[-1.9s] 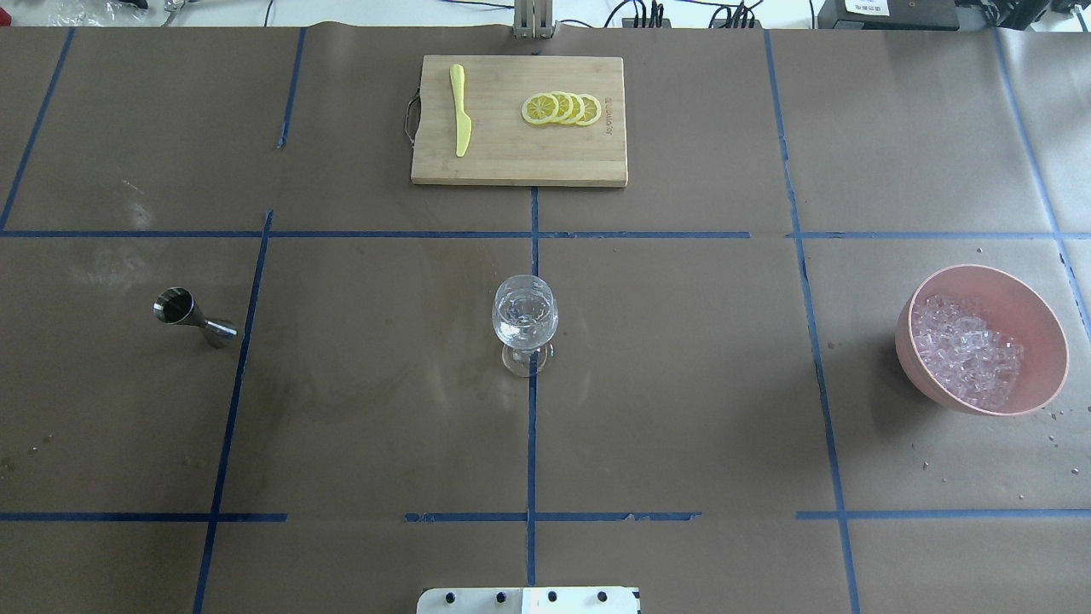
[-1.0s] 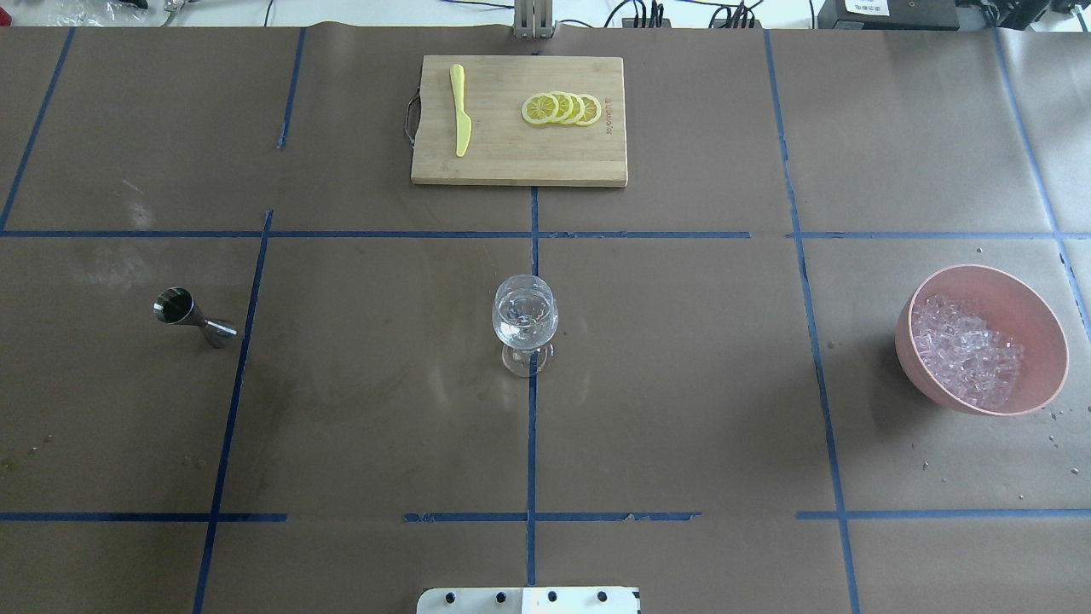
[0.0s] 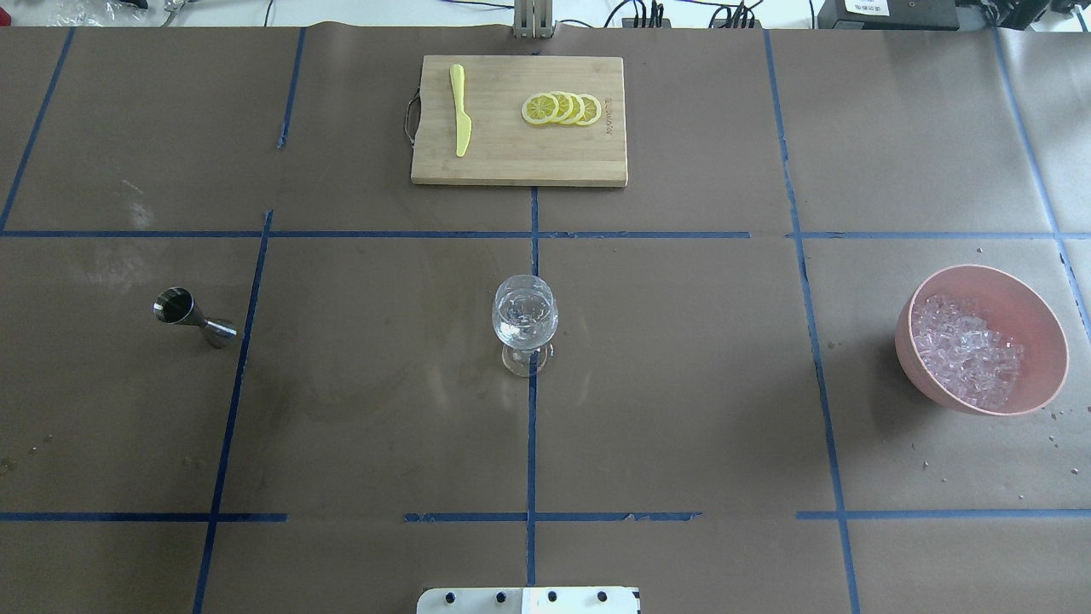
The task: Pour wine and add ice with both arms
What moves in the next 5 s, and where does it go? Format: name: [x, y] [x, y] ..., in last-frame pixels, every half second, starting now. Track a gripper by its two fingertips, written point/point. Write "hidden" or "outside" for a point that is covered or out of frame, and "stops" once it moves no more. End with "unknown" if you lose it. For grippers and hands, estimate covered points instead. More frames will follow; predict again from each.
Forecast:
robot's left gripper: outside outside outside outside/[9, 309] outside/[47, 342] [61, 341]/[118, 359] [113, 357]/[173, 375] [158, 353]/[223, 368] [176, 348]/[241, 361] [160, 320]/[227, 329] [168, 313]/[234, 321]
robot's right gripper: outside outside outside [1089, 271]/outside stops

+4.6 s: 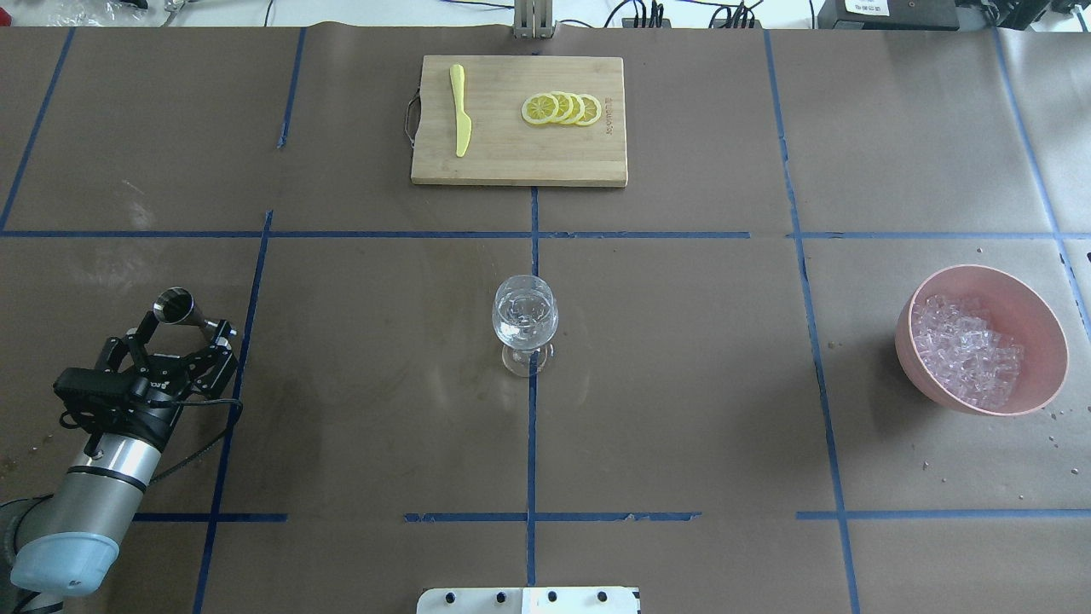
steel jigger: [194, 317] [194, 317] [194, 317] [194, 317] [195, 316] [195, 312] [194, 305] [207, 294] [236, 279] [266, 265] [321, 260]
robot's left gripper: [159, 315]/[226, 324] [169, 313]/[235, 321] [172, 309]/[235, 316] [189, 308]/[232, 313] [199, 306]/[227, 310] [203, 300]/[218, 302] [202, 296]/[217, 297] [213, 286]/[228, 288] [246, 269]/[262, 271] [282, 251]/[299, 256] [336, 245]/[354, 251]

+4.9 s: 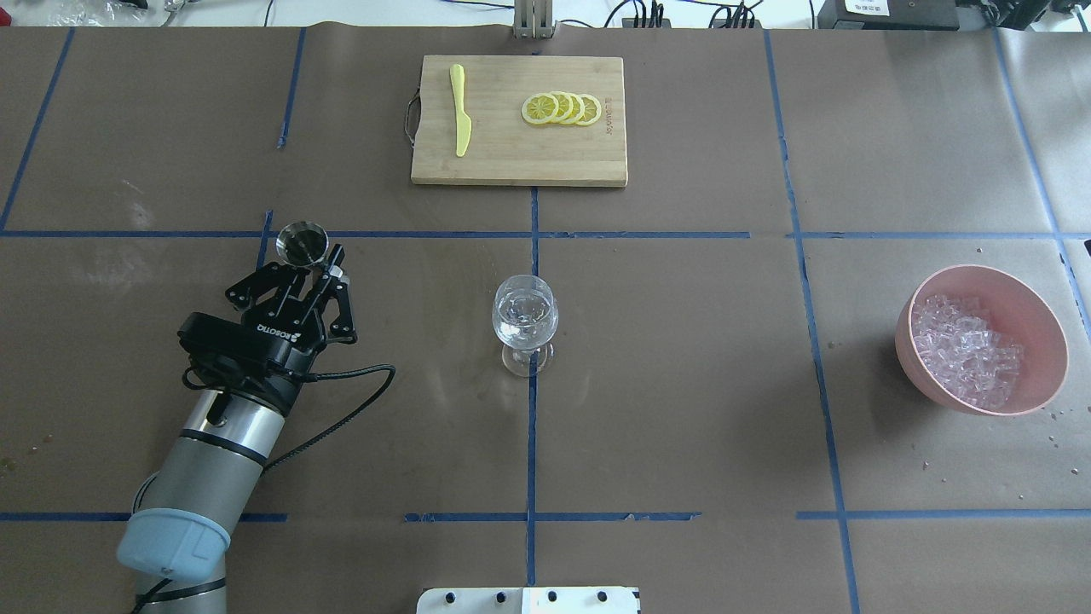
steel jigger: [312, 258] [367, 275] [414, 286] [443, 295] [468, 303] [468, 287] [472, 275] [471, 273] [467, 269] [465, 264] [465, 258]
robot's left gripper: [324, 244]/[342, 250] [375, 262]/[393, 268] [415, 265]/[431, 275] [449, 284]/[462, 295] [465, 284]/[476, 297] [461, 267]/[470, 282] [465, 256]/[472, 271] [468, 254]/[473, 270] [466, 248]/[468, 264] [462, 239]/[462, 255] [466, 235]/[464, 251]

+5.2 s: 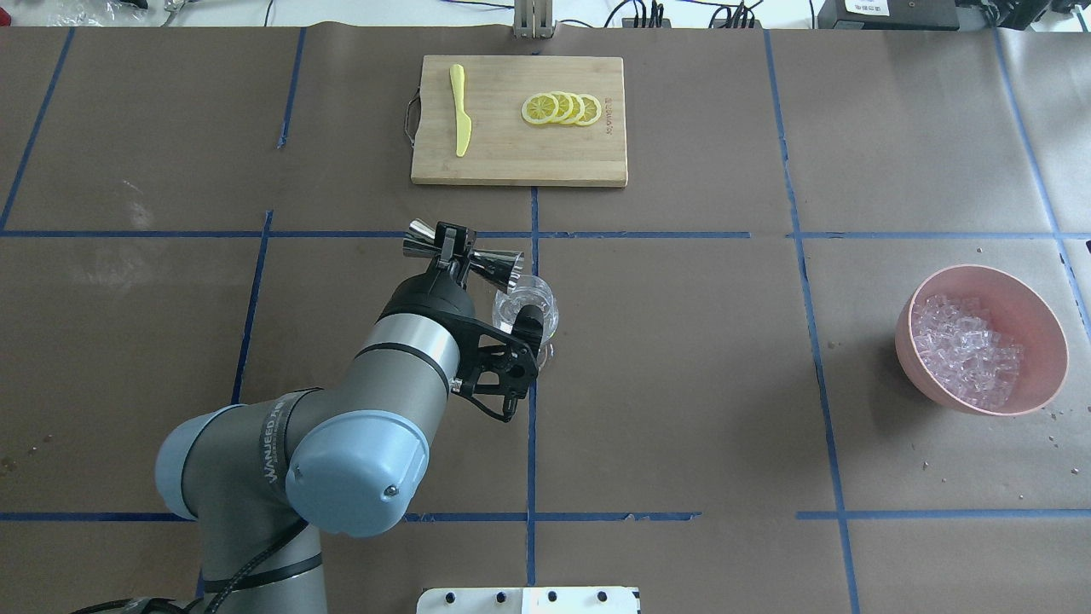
steel jigger: [465, 256] [464, 253] [425, 260] [285, 284] [139, 303] [92, 307] [105, 311] [126, 317] [129, 318] [131, 319] [139, 327]
robot's left gripper: [466, 235]/[463, 251] [464, 233]/[464, 249] [419, 240]/[425, 255] [278, 272]/[291, 285] [147, 290]/[163, 300] [111, 297]/[127, 303] [112, 305]/[127, 310] [144, 309]/[158, 313] [154, 307]/[168, 311] [148, 309]/[162, 312] [158, 318]/[172, 321]

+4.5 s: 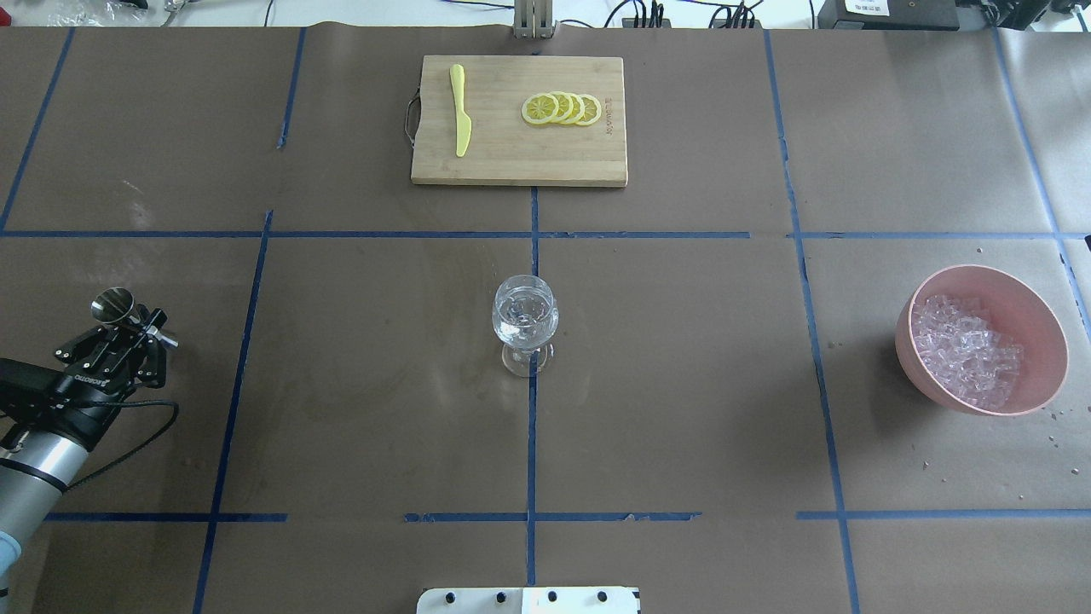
steel jigger: [131, 319] [139, 327] [147, 334] [149, 335] [152, 336] [152, 337] [153, 342] stops
robot's left gripper: [148, 309]/[162, 312] [158, 318]/[172, 321] [162, 324]/[176, 327] [164, 325]/[178, 329] [167, 327]/[181, 330] [168, 328]/[182, 331] [168, 329]/[186, 333] [153, 330]/[198, 342] [151, 341]/[207, 359] [130, 358]/[185, 382] [90, 385]/[143, 416]

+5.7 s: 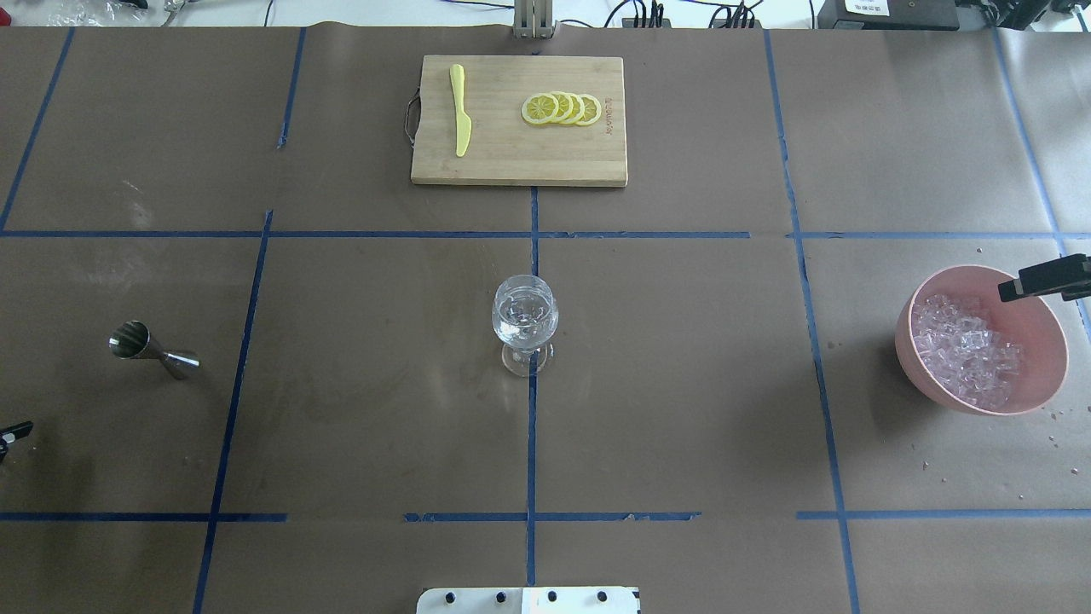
clear ice cube: [956, 346] [956, 346] [956, 346] [955, 344] [951, 336] [883, 291] [717, 250] [561, 278] [514, 300] [519, 309] [522, 314]
robot's left gripper: outside/[27, 427] outside outside outside outside outside outside outside outside outside outside
robot's right gripper: [998, 299]/[1054, 298] [973, 342]/[1032, 336] [956, 349]/[1014, 342] [949, 346]/[985, 342] [952, 341]/[968, 339] [899, 301]/[915, 302] [702, 227]/[719, 238] [527, 283]/[544, 297] [508, 296]/[526, 310] [512, 283]/[529, 297] [503, 268]/[542, 299]

